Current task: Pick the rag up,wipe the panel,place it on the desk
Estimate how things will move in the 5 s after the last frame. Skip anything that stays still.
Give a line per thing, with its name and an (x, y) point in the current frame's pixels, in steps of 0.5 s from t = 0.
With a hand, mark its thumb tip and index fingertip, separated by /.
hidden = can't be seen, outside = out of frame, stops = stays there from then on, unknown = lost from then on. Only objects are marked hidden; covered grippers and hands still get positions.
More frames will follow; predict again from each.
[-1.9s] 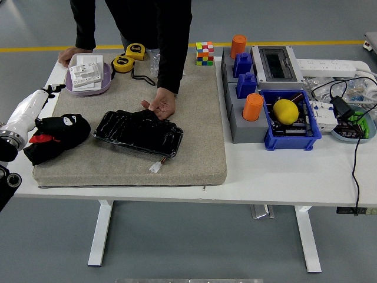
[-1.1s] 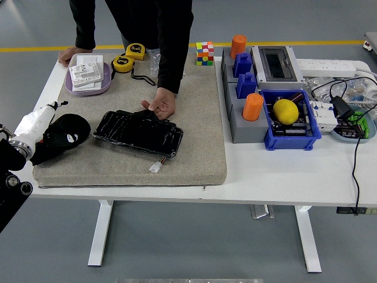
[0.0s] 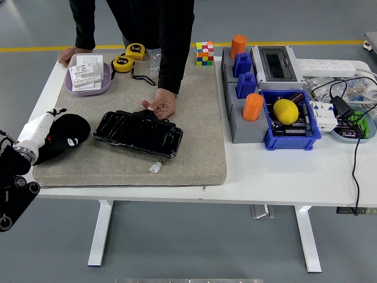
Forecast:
black rag with red tag: (58, 139) (58, 139) (59, 140) (59, 142) (58, 141) (61, 133) (71, 123) (86, 124) (109, 128) (133, 133) (155, 137)
white and black robot hand: (82, 140)/(66, 110) (81, 140)/(64, 117) (77, 137)/(61, 122) (74, 136)/(58, 125) (71, 133)/(57, 124) (74, 124)/(60, 116) (84, 114)/(69, 105) (98, 116)/(83, 106) (120, 122)/(109, 110) (143, 129)/(135, 115) (165, 135)/(160, 120)

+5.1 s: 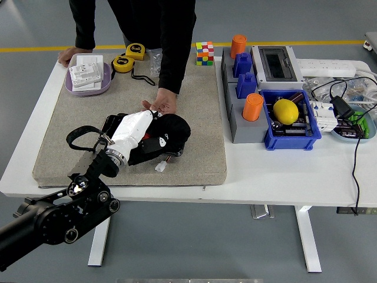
black rag with red tag: (160, 138) (171, 142) (158, 136) (141, 130) (125, 127) (111, 127) (97, 126) (101, 125) (129, 129) (152, 134) (165, 139)
white and black robot hand: (170, 136)/(166, 121) (182, 140)/(178, 124) (167, 132)/(162, 117) (150, 125)/(143, 111) (134, 122)/(126, 108) (120, 121)/(110, 107) (106, 119)/(95, 106) (110, 119)/(100, 105) (138, 124)/(130, 109) (161, 131)/(156, 115) (174, 137)/(171, 120)

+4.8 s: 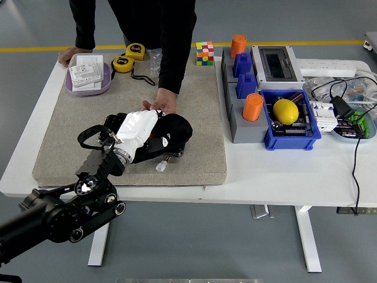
black rag with red tag: (162, 137) (168, 141) (154, 136) (137, 130) (122, 126) (107, 123) (107, 123) (135, 130) (152, 135) (164, 137) (170, 139)
white and black robot hand: (171, 135)/(168, 119) (178, 139)/(175, 123) (163, 133)/(159, 117) (145, 126)/(139, 110) (130, 121)/(122, 106) (115, 117)/(106, 103) (115, 117)/(106, 103) (143, 126)/(136, 111) (161, 131)/(157, 116) (173, 135)/(170, 119) (179, 136)/(177, 120)

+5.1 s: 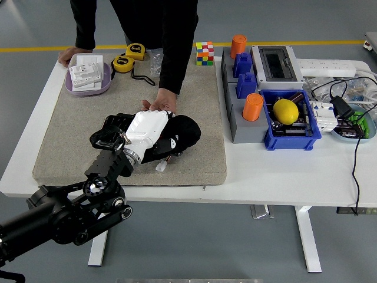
black rag with red tag: (170, 139) (153, 133) (137, 129) (123, 127) (102, 125) (78, 128) (68, 129) (65, 137) (63, 142) stops
white and black robot hand: (179, 136)/(177, 120) (161, 130)/(157, 114) (145, 125)/(140, 110) (130, 122)/(124, 107) (109, 120)/(100, 105) (84, 121)/(75, 108) (75, 122)/(65, 109) (73, 130)/(63, 118) (72, 137)/(63, 124) (78, 137)/(65, 121) (86, 133)/(66, 110)
human hand on the right: (151, 109)/(143, 103) (151, 109)/(143, 103) (151, 109)/(143, 103) (151, 109)/(143, 103) (151, 109)/(143, 103) (151, 109)/(144, 103) (151, 109)/(144, 103) (151, 109)/(143, 103) (151, 109)/(142, 105) (150, 108)/(140, 110) (147, 106)/(135, 109)

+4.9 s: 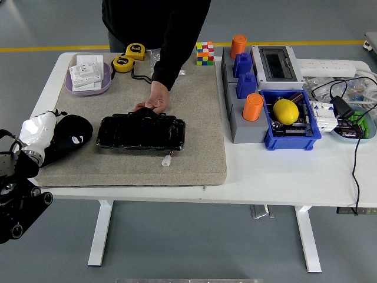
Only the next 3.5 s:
white and black robot hand: (86, 137)/(67, 114) (84, 118)/(62, 94) (84, 99)/(61, 78) (79, 85)/(59, 70) (65, 75)/(61, 72) (55, 71)/(65, 76) (53, 72)/(64, 78) (50, 71)/(62, 77)

